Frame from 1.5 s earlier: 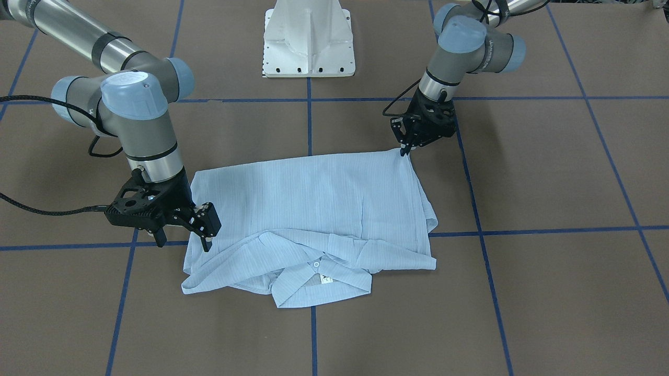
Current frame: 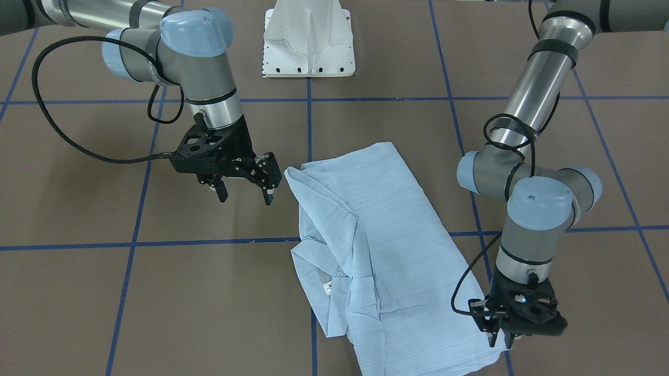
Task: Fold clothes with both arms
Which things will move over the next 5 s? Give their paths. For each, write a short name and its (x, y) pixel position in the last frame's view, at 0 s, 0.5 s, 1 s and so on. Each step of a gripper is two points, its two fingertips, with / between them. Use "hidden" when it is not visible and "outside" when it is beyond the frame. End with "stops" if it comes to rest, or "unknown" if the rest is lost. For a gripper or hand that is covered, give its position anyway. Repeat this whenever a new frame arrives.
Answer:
robot's left gripper: (503, 346)/(497, 345) (545, 315)/(499, 303) (544, 293)/(497, 278) (537, 288)/(491, 275) (534, 287)/(488, 274) (527, 284)/(482, 272) stops
robot's right gripper: (268, 203)/(227, 201) (293, 192)/(254, 183) (315, 188)/(282, 175) (324, 186)/(297, 172) (323, 182)/(300, 168) (321, 179)/(299, 166) (319, 178)/(303, 169) (318, 178)/(300, 167) (317, 178)/(298, 167) (318, 177)/(299, 165) (312, 173)/(308, 170)

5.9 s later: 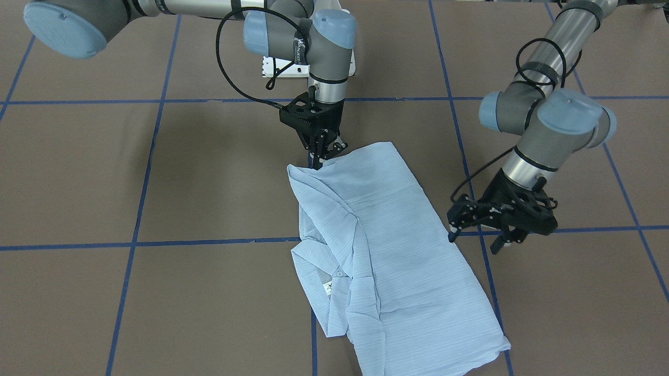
light blue shirt: (389, 274) (389, 274) (389, 274) (389, 274) (389, 274) (385, 269) (382, 263) (351, 216) (323, 171) (324, 168) (324, 176)
robot's left gripper: (486, 245)/(447, 234) (440, 172)/(408, 162) (411, 154)/(388, 149) (399, 148)/(380, 144) (389, 150)/(375, 146) (381, 149)/(380, 148) (367, 133)/(367, 132) (345, 87)/(345, 87) (332, 28)/(331, 28) (343, 47)/(343, 47) (358, 101)/(358, 101)
robot's right gripper: (317, 169)/(317, 169) (317, 170)/(317, 170) (317, 171)/(317, 171) (317, 170)/(317, 170) (317, 170)/(317, 170) (315, 171)/(315, 171) (290, 157)/(289, 157) (265, 93)/(265, 93) (256, 49)/(255, 49) (274, 80)/(274, 80) (285, 128)/(285, 128)

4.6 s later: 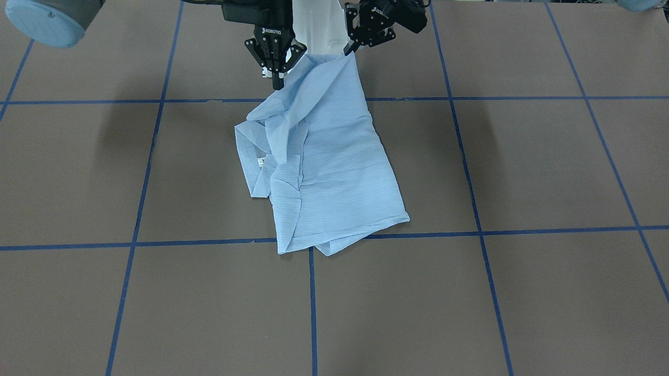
light blue shirt: (324, 167) (324, 178) (324, 190) (330, 199) (334, 202) stops
robot's left gripper: (346, 57)/(346, 57) (364, 114)/(364, 114) (382, 180)/(382, 180) (402, 221)/(402, 221) (428, 234)/(405, 230) (456, 196)/(416, 185) (519, 158)/(475, 144) (652, 141)/(600, 125) outside outside outside
robot's right gripper: (278, 91)/(278, 91) (287, 138)/(287, 138) (299, 191)/(298, 191) (298, 234)/(297, 234) (307, 244)/(286, 240) (291, 238)/(247, 232) (149, 225)/(94, 227) outside outside outside outside

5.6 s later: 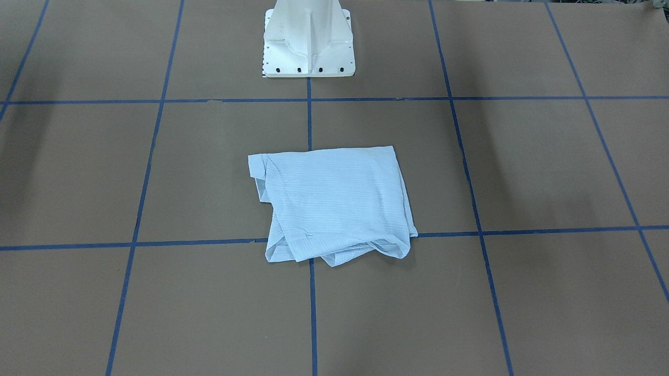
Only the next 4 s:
robot's left gripper: outside outside stops

